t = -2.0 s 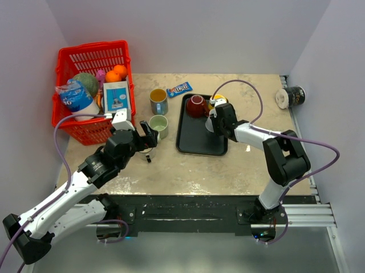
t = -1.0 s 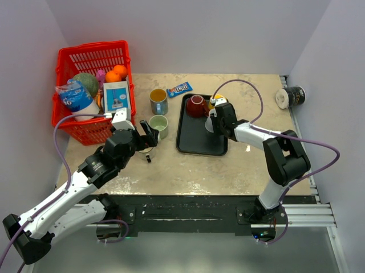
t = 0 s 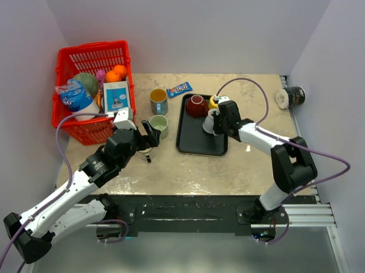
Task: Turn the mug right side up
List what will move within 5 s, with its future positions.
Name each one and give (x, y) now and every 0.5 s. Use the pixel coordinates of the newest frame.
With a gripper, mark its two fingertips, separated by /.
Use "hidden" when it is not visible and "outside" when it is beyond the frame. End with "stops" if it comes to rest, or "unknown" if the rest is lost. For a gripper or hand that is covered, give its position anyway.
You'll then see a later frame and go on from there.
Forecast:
pale blue footed mug: (211, 122) (197, 102) (193, 89) (191, 86) (187, 91) (189, 97) (184, 99) (177, 104) (166, 134) (163, 151) (164, 156)
robot's left gripper: (140, 134)/(159, 131) (166, 132)/(181, 136) (183, 116)/(192, 126) (187, 105)/(191, 113) (191, 107)/(192, 111) (192, 113)/(193, 115) (187, 114)/(188, 115) (178, 120)/(180, 120) (161, 149)/(164, 149) (159, 163)/(162, 164) (160, 169)/(163, 170)
robot's right gripper: (215, 128)/(216, 127) (199, 110)/(201, 110) (196, 99)/(197, 99) (194, 100)/(194, 99) (191, 105)/(191, 104) (192, 110)/(192, 109) (189, 117)/(191, 111) (191, 118)/(201, 115) (201, 121)/(216, 124) (202, 121)/(218, 125) (204, 123)/(220, 127)

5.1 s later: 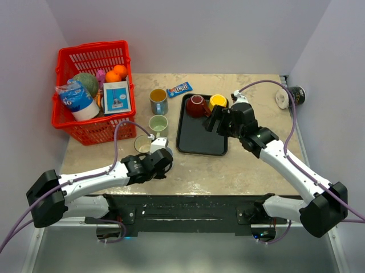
dark red mug: (197, 106) (197, 106) (197, 106) (197, 106) (197, 106) (197, 106) (197, 106) (197, 106) (196, 105) (193, 105) (184, 92)
robot's left gripper: (160, 170)/(163, 170) (156, 164)/(170, 166) (150, 139)/(172, 141) (151, 126)/(173, 128) (158, 122)/(179, 125) (158, 122)/(178, 126) (157, 125)/(177, 128) (157, 125)/(177, 128) (156, 125)/(177, 128) (157, 126)/(177, 128) (160, 125)/(179, 129)
robot's right gripper: (204, 123)/(220, 127) (203, 125)/(219, 129) (198, 119)/(216, 119) (198, 113)/(214, 108) (196, 111)/(210, 104) (198, 114)/(208, 109) (202, 114)/(207, 111) (202, 114)/(208, 111) (204, 111)/(205, 111) (200, 114)/(202, 113) (188, 104)/(190, 104)

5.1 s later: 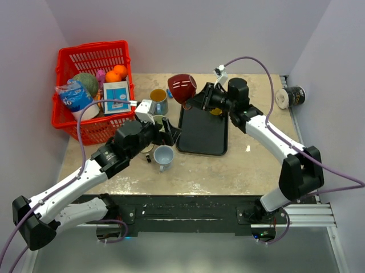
dark red mug: (182, 89) (180, 82) (179, 85) (179, 88) (180, 92) (180, 97) (179, 106) (190, 137) (190, 153) (187, 160) (189, 161)
robot's left gripper: (162, 125)/(181, 129) (176, 111)/(188, 120) (180, 108)/(186, 116) (185, 110)/(188, 114) (186, 112)/(187, 113) (183, 118)/(185, 119) (176, 122)/(179, 123) (183, 153)/(186, 155) (176, 169)/(179, 171) (178, 173)/(181, 175) (179, 177)/(182, 178)
robot's right gripper: (187, 101)/(189, 101) (183, 98)/(184, 97) (185, 105)/(185, 104) (184, 109)/(184, 107) (184, 109)/(185, 107) (185, 111)/(191, 106) (202, 108)/(217, 111) (213, 110)/(229, 116) (216, 111)/(233, 118) (216, 116)/(232, 123) (215, 120)/(231, 126)

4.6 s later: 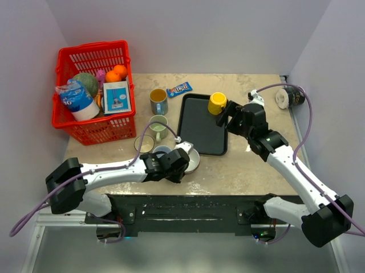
yellow mug: (217, 104) (217, 104) (217, 104) (217, 104) (217, 104) (216, 104) (211, 101) (207, 85) (211, 66) (218, 75) (222, 84)
robot's left gripper: (178, 175)/(181, 177) (178, 176)/(185, 179) (176, 167)/(193, 175) (173, 143)/(193, 154) (169, 135)/(189, 144) (168, 134)/(188, 143) (169, 134)/(189, 143) (171, 130)/(190, 137) (187, 107)/(202, 121) (207, 91)/(218, 113) (222, 100)/(225, 109)
robot's right gripper: (216, 117)/(232, 124) (214, 121)/(231, 127) (212, 126)/(229, 128) (214, 110)/(229, 109) (214, 109)/(225, 107) (219, 110)/(221, 109) (216, 112)/(218, 112) (207, 92)/(209, 92) (216, 82)/(216, 81) (226, 94)/(226, 92) (226, 102)/(226, 100)

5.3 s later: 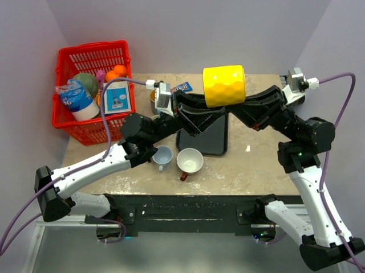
yellow mug: (224, 86) (228, 89) (229, 89) (226, 89) (222, 99) (227, 130) (224, 159) (222, 163) (223, 163) stops
robot's left gripper: (224, 104)/(226, 110) (225, 107)/(226, 111) (225, 104)/(226, 106) (218, 104)/(221, 105) (214, 111)/(217, 113) (220, 139)/(223, 141) (213, 165)/(216, 167) (211, 171)/(214, 173) (215, 171)/(220, 174) (213, 171)/(230, 185) (172, 144)/(195, 153)
robot's right gripper: (226, 104)/(226, 101) (227, 108)/(227, 106) (223, 108)/(226, 100) (218, 105)/(226, 100) (223, 108)/(237, 109) (244, 104)/(262, 113) (241, 108)/(260, 117) (244, 112)/(263, 120) (241, 119)/(260, 126) (241, 121)/(260, 126) (254, 112)/(276, 117)

